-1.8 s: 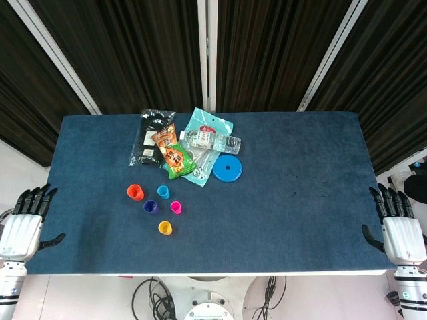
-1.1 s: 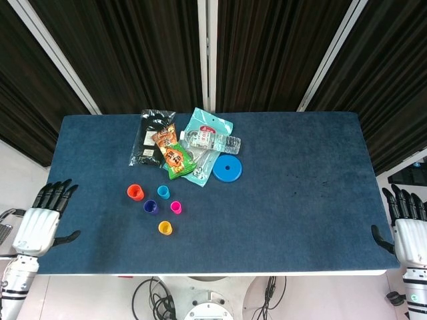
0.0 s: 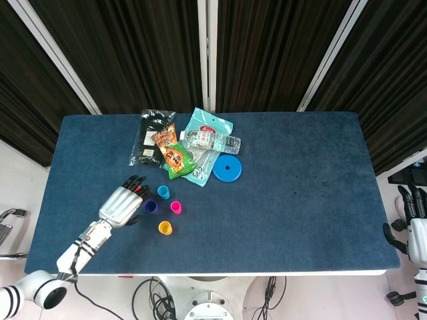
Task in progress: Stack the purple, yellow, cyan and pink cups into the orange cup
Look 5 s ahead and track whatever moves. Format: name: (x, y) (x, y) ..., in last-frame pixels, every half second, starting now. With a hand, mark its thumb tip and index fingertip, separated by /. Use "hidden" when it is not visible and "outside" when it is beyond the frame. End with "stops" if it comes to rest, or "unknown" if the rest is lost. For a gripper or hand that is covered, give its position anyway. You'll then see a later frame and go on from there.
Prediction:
purple cup: (151, 207) (151, 207) (151, 209) (152, 207) (141, 197) (132, 190) (131, 190) (134, 193) stops
left robot hand: (140, 217)/(151, 194) (143, 217)/(154, 195) (146, 217)/(155, 197) (147, 215)/(156, 199) (138, 205)/(144, 188) (131, 198)/(135, 181) (128, 197)/(133, 178) (131, 200)/(141, 171) (141, 223)/(154, 199) (153, 238)/(167, 218) (159, 237)/(171, 220)

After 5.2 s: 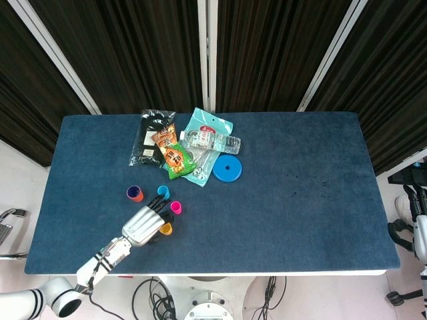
yellow cup: (165, 228) (165, 229) (159, 221) (132, 197) (122, 191) (127, 190) (134, 192) hidden hidden hidden hidden
left robot hand: (159, 235)/(171, 221) (161, 236)/(170, 222) (154, 228)/(162, 213) (129, 205)/(133, 187) (119, 199)/(121, 183) (125, 197)/(127, 181) (127, 198)/(137, 171) (148, 199)/(159, 172) (159, 201)/(169, 178) (161, 199)/(169, 182) (160, 198)/(166, 183)

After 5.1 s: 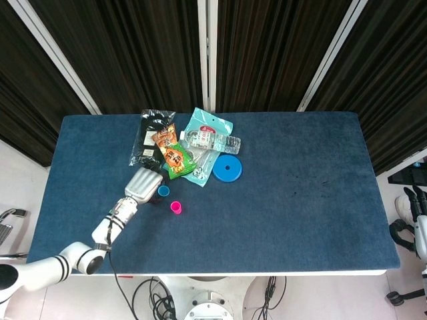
cyan cup: (163, 191) (140, 182) (128, 189) (132, 191) (134, 191) (134, 191) (134, 191) (134, 191) (134, 191) (134, 191) hidden
pink cup: (176, 207) (176, 207) (176, 207) (176, 207) (176, 207) (176, 207) (176, 207) (176, 207) (175, 208) (174, 205) (161, 195)
left robot hand: (160, 197)/(165, 183) (138, 191)/(139, 174) (127, 196)/(126, 181) (128, 198)/(131, 174) (139, 203)/(146, 175) (159, 213)/(170, 190) (171, 215)/(180, 196) (173, 215)/(182, 199) (172, 214)/(180, 200) (170, 211)/(178, 197) (159, 202)/(163, 188)

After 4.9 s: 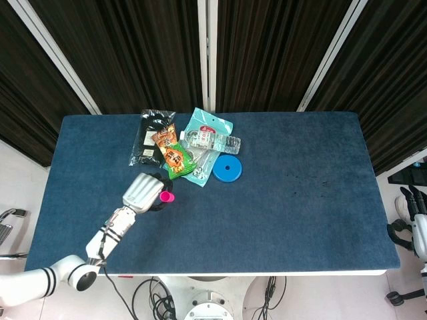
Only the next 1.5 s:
pink cup: (167, 197) (129, 189) (129, 190) (133, 191)
left robot hand: (165, 203)/(169, 189) (128, 196)/(130, 181) (127, 196)/(131, 178) (130, 197)/(137, 163)

